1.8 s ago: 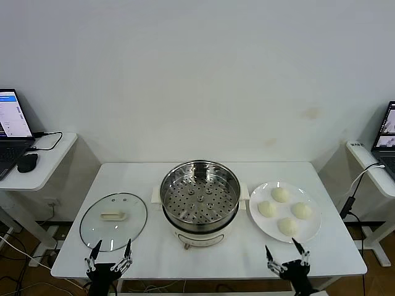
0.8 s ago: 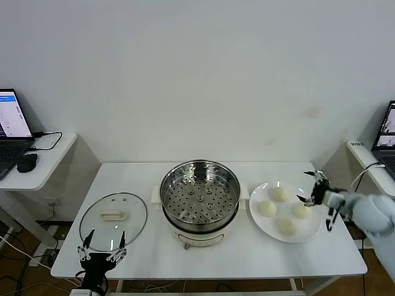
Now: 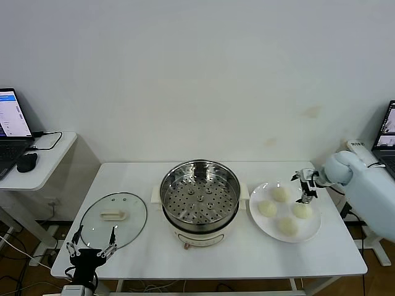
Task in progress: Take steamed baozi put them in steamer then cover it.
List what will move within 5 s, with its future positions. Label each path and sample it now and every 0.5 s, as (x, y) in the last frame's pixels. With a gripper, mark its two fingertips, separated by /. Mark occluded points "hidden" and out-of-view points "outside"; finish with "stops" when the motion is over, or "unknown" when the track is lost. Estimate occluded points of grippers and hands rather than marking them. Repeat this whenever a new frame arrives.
white baozi: (280, 194) (280, 194) (280, 194) (280, 194) (280, 178) (256, 156) (219, 158) (202, 170) (198, 177) stops
robot's left gripper: (82, 212)/(114, 214) (78, 213)/(110, 214) (77, 213)/(109, 215) (77, 213)/(109, 214) (80, 210)/(111, 212) (80, 209)/(112, 210) (78, 211)/(109, 210) (77, 211)/(108, 210) (75, 211)/(106, 210) (74, 208)/(106, 207) (77, 203)/(109, 204)
robot's right gripper: (290, 175)/(295, 195) (283, 177)/(289, 196) (280, 179)/(285, 195) (281, 180)/(285, 193) (281, 161)/(285, 175) (242, 133)/(248, 149) (203, 153)/(214, 165) (194, 165)/(208, 173) (189, 167)/(208, 174) (203, 151)/(222, 166) (262, 159)/(273, 183)

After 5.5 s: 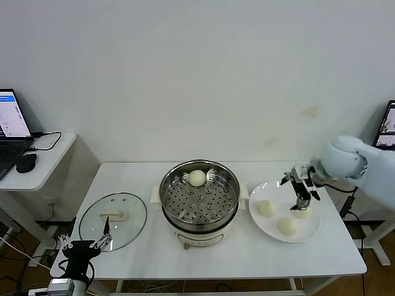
white baozi: (267, 208) (267, 208) (267, 208) (267, 208) (265, 192) (263, 175) (244, 169) (199, 178) (184, 186) (175, 194) (175, 194)
robot's right gripper: (285, 182)/(294, 205) (282, 187)/(289, 209) (270, 190)/(277, 210) (268, 192)/(273, 210) (268, 193)/(272, 206) (273, 168)/(277, 182) (229, 147)/(232, 164) (193, 167)/(195, 183) (179, 179)/(179, 196) (191, 170)/(193, 192) (246, 168)/(254, 192)

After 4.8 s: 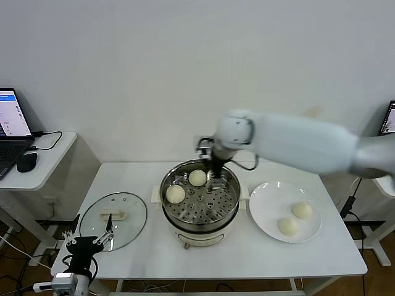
white baozi: (288, 226) (288, 226) (287, 225) (287, 225) (287, 224) (288, 221) (284, 195) (257, 173) (229, 189) (201, 205) (193, 209)
robot's left gripper: (80, 200)/(111, 200) (81, 202)/(113, 203) (78, 206)/(110, 206) (76, 208)/(109, 208) (76, 209)/(108, 208) (76, 208)/(108, 208) (77, 205)/(109, 206) (75, 205)/(108, 204) (72, 204)/(105, 203) stops
robot's right gripper: (218, 164)/(222, 187) (273, 180)/(282, 204) (292, 202)/(302, 226) (293, 207)/(301, 230) (286, 210)/(292, 228) (288, 206)/(293, 222) (286, 177)/(290, 192) (238, 151)/(245, 168) (200, 179)/(212, 193) (188, 199)/(204, 208) (186, 195)/(209, 206)

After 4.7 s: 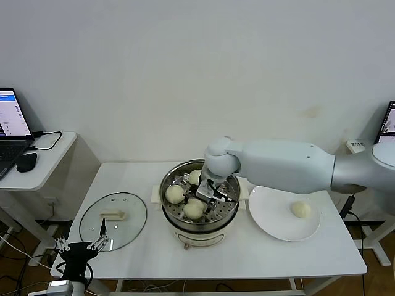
white baozi: (301, 209) (301, 209) (301, 209) (301, 209) (301, 209) (301, 209) (301, 209) (302, 204) (289, 173) (243, 164) (223, 177)
robot's left gripper: (71, 206)/(104, 205) (72, 204)/(104, 203) (75, 200)/(108, 200) (79, 200)/(111, 201) (76, 203)/(108, 203) (73, 203)/(106, 203) (73, 205)/(105, 205) (72, 204)/(105, 204) (77, 201)/(109, 201) stops
robot's right gripper: (187, 200)/(206, 210) (190, 185)/(212, 197) (231, 164)/(248, 185) (290, 174)/(300, 198) (314, 187)/(322, 210) (308, 190)/(314, 211) (301, 193)/(306, 211) (303, 192)/(307, 205) (289, 158)/(292, 172) (240, 148)/(241, 164) (218, 167)/(219, 182)

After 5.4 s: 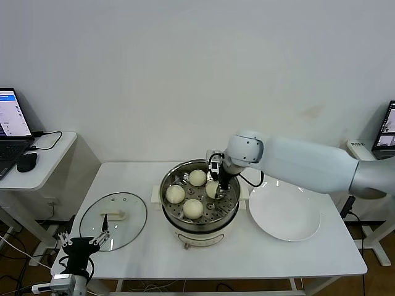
robot's left gripper: (74, 201)/(106, 201) (75, 201)/(107, 201) (78, 203)/(109, 203) (82, 209)/(113, 209) (73, 204)/(103, 210) (94, 203)/(107, 216) (102, 193)/(108, 207) (106, 187)/(111, 201) (109, 183)/(113, 196) (111, 183)/(114, 192) (109, 188)/(110, 189)
robot's right gripper: (216, 176)/(216, 192) (216, 168)/(217, 190) (226, 153)/(219, 177) (246, 140)/(226, 158) (300, 187)/(274, 194) (326, 217)/(298, 219) (339, 234)/(309, 232) (344, 241)/(313, 239) (343, 244)/(313, 242) (340, 245)/(310, 243) (336, 245)/(306, 243)

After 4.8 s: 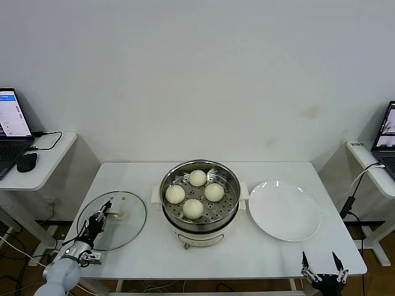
glass lid with cream handle: (112, 221) (102, 214) (98, 196) (131, 190) (167, 188) (189, 190) (200, 191) stops
robot's left gripper: (112, 187)/(113, 191) (104, 183)/(104, 184) (88, 162)/(89, 163) (128, 153)/(129, 154) (165, 150)/(165, 151) (189, 151)/(189, 153) (200, 156)/(200, 158) (202, 156)/(202, 158) (203, 157)/(203, 158) (199, 153)/(201, 163) (177, 156)/(190, 175)
robot's right gripper: (338, 245)/(308, 244) (334, 242)/(304, 241) (326, 238)/(297, 239) (320, 234)/(291, 236) (313, 232)/(285, 236) (309, 233)/(281, 237) (309, 234)/(281, 238) (308, 235)/(280, 239) (307, 235)/(279, 239) (306, 235)/(278, 240) (303, 238)/(276, 243)

